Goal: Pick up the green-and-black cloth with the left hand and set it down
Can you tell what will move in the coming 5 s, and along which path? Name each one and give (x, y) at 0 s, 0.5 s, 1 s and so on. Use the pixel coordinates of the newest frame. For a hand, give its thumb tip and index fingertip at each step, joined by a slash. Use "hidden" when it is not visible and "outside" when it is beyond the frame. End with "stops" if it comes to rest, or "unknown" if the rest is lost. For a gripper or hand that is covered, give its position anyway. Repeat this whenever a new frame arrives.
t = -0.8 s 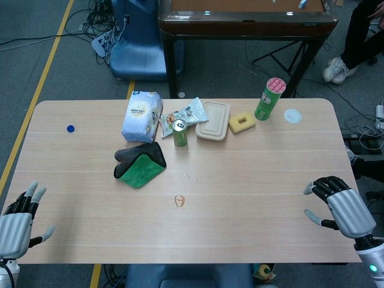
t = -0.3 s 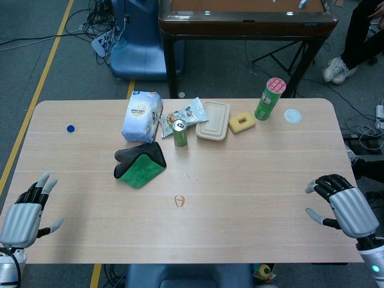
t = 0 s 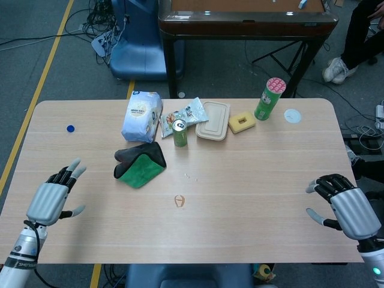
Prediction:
green-and-black cloth: (140, 164) (140, 164) (140, 164) (141, 164) (145, 167) (146, 174) (152, 191) (160, 196) (165, 194) (169, 195) (177, 205)
left robot hand: (85, 206)/(85, 167) (111, 188)/(116, 153) (123, 178)/(130, 145) (126, 177)/(132, 147) (134, 179)/(137, 158) (142, 182)/(144, 163) (146, 198)/(150, 179) (152, 204)/(159, 185) (157, 201)/(166, 184) (162, 203)/(171, 187) (172, 213)/(182, 199)
right robot hand: (307, 209)/(307, 191) (309, 210)/(309, 192) (313, 210)/(313, 193) (316, 210)/(317, 192) (319, 209)/(320, 191) (317, 208)/(317, 191) stops

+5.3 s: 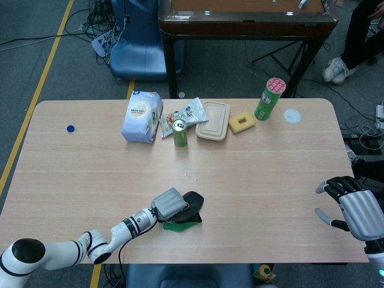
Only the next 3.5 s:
green-and-black cloth: (182, 212) (172, 189) (168, 186) (181, 208) (180, 209) (157, 171) (140, 166) (139, 166)
left robot hand: (178, 218)/(188, 205) (163, 192)/(172, 177) (159, 190)/(168, 174) (177, 216)/(187, 202) (173, 214)/(184, 198) (149, 180)/(156, 159) (135, 167)/(141, 135) (108, 173)/(108, 136)

